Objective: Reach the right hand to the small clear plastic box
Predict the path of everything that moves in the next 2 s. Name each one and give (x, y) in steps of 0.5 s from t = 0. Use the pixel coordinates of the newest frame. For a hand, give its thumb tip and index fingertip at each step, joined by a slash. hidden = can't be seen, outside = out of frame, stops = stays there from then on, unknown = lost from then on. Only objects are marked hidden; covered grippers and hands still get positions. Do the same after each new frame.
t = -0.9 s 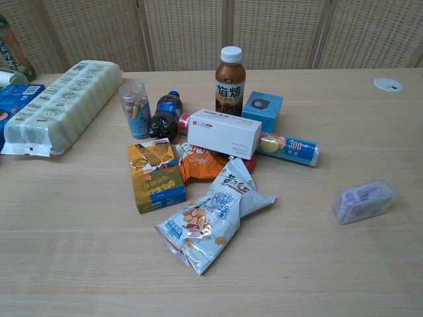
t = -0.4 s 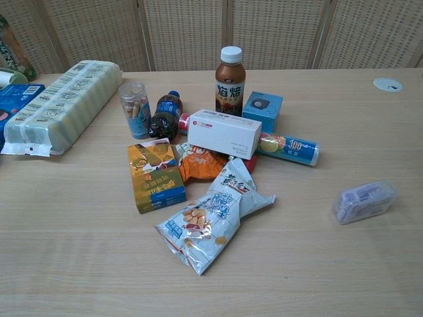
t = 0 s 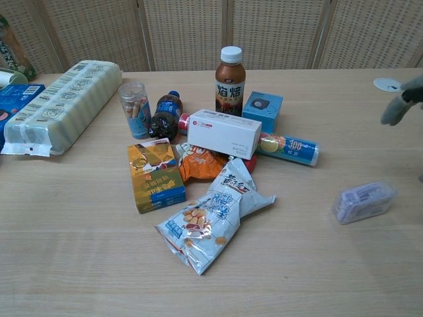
right robot hand: (420, 178)/(384, 122) (368, 205)/(332, 155) (360, 218)/(329, 170) (358, 216)/(340, 181) (354, 207)/(345, 177)

